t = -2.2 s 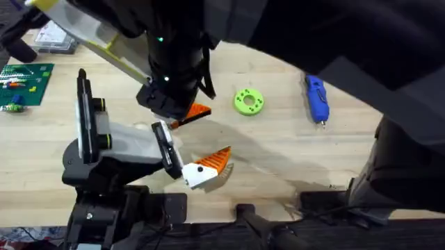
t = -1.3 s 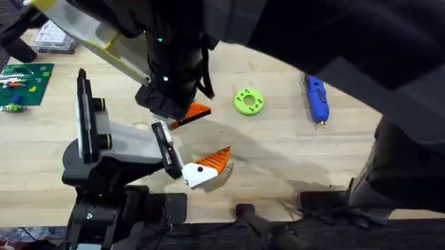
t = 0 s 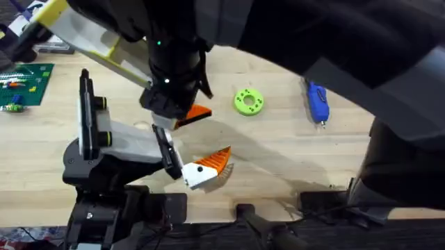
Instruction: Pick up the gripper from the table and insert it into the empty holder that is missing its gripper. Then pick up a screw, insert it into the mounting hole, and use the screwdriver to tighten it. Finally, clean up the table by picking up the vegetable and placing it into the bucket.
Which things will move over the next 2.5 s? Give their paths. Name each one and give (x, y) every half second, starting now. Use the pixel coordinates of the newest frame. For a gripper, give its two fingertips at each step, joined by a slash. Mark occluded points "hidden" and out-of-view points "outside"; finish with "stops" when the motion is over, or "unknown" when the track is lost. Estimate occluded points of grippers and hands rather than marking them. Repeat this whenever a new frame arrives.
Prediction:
robot's right gripper: (172, 119)/(178, 107) (171, 124)/(190, 86) (163, 111)/(185, 70) (208, 97)/(232, 65) (228, 91)/(254, 62) (236, 96)/(261, 65)

